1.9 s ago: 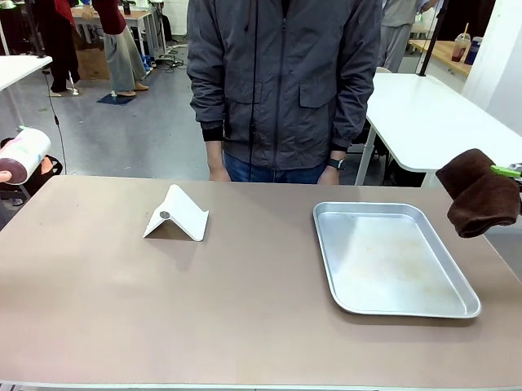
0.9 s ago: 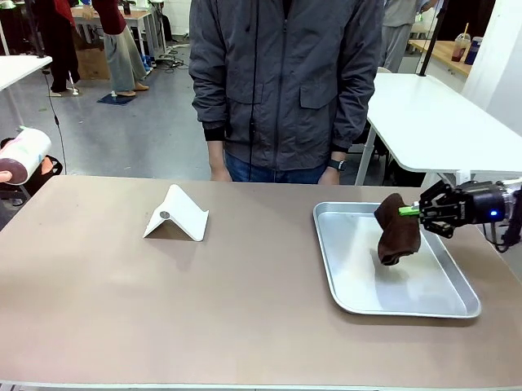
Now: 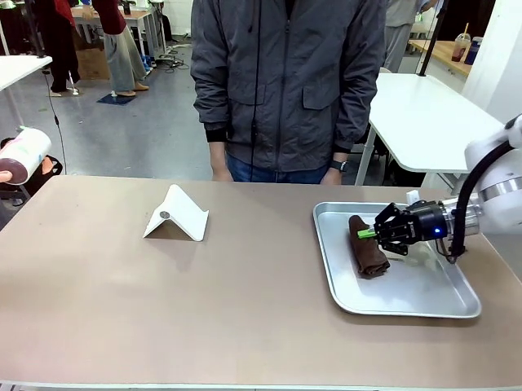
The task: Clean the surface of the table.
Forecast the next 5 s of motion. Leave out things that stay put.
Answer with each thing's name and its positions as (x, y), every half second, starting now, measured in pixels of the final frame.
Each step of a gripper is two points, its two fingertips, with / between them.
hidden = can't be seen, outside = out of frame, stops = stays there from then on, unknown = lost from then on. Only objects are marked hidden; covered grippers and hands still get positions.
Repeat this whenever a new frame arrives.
brown rolled towel: (368, 248) (365, 248) (383, 240) (409, 215) (449, 201) (487, 193) (495, 195) (491, 197) (491, 197) (488, 198) (431, 209)
pink lint roller with black handle: (3, 158) (3, 158) (3, 158) (3, 158) (3, 158) (3, 158) (3, 158) (3, 158) (3, 158) (7, 159) (35, 166)
robot's right gripper: (360, 240)/(359, 237) (355, 242)/(354, 239) (385, 231)/(384, 227) (410, 205)/(410, 201) (486, 170)/(489, 165) (505, 175)/(509, 169) (510, 178)/(515, 172) (507, 179)/(512, 173) (508, 179)/(512, 173) (504, 180)/(509, 174) (439, 191)/(442, 185)

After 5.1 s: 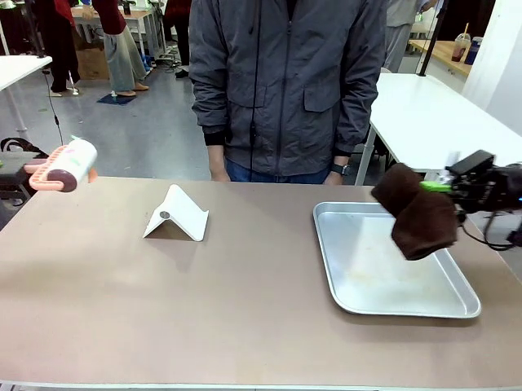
brown rolled towel: (418, 212) (352, 233) (307, 245) (295, 241) (287, 240) (288, 241) (284, 244) (277, 248) (270, 252) stops
pink lint roller with black handle: (41, 167) (79, 171) (112, 172) (140, 171) (160, 175) (167, 188) (169, 195) (169, 199) (168, 202) (173, 202) (178, 200)
robot's left gripper: outside/(2, 179) (45, 166)/(47, 177) (87, 163)/(87, 173) (127, 164)/(125, 172) (143, 166)/(140, 173) (150, 179)/(146, 186) (154, 188)/(150, 195) (156, 188)/(152, 194) (152, 193)/(147, 199) (158, 193)/(153, 198) (165, 192)/(160, 197)
robot's right gripper: (421, 194)/(423, 189) (345, 212)/(346, 207) (301, 240)/(301, 235) (286, 237)/(286, 233) (287, 230)/(287, 226) (287, 231)/(286, 228) (286, 232)/(285, 229) (268, 242)/(267, 238) stops

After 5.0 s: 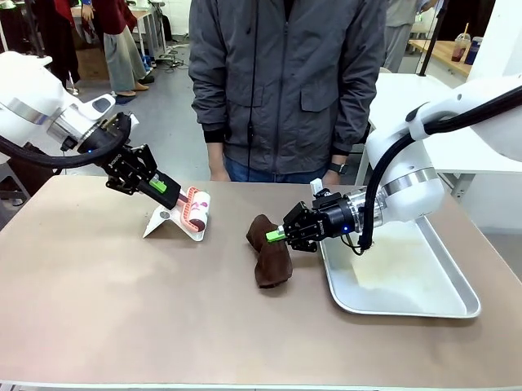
robot's left gripper: (165, 192)/(160, 197) (165, 191)/(159, 195) (166, 192)/(160, 196) (170, 194)/(163, 198) (173, 196)/(167, 200) (173, 196)/(167, 200) (173, 196)/(167, 200) (173, 196)/(167, 200) (180, 188)/(155, 202) (181, 186)/(154, 201) (161, 169)/(131, 187)
robot's right gripper: (268, 243)/(267, 240) (268, 243)/(267, 240) (268, 243)/(267, 240) (268, 243)/(267, 240) (268, 243)/(267, 240) (268, 243)/(267, 240) (268, 243)/(267, 240) (262, 237)/(260, 234) (273, 247)/(259, 222) (277, 251)/(262, 225) (286, 250)/(267, 221)

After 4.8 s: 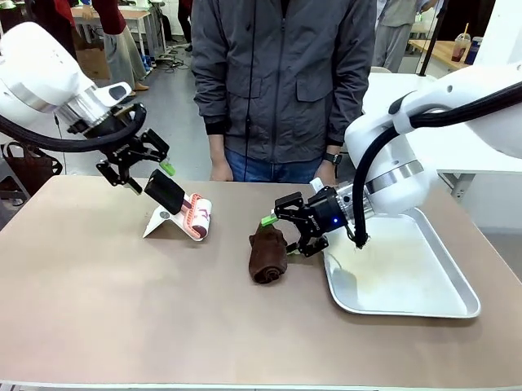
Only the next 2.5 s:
robot's left gripper: (174, 177)/(145, 194) (129, 155)/(102, 177) (88, 192)/(75, 219) (74, 202)/(73, 230) stops
robot's right gripper: (280, 253)/(262, 224) (304, 241)/(286, 208) (342, 239)/(342, 199) (372, 239)/(386, 202) stops

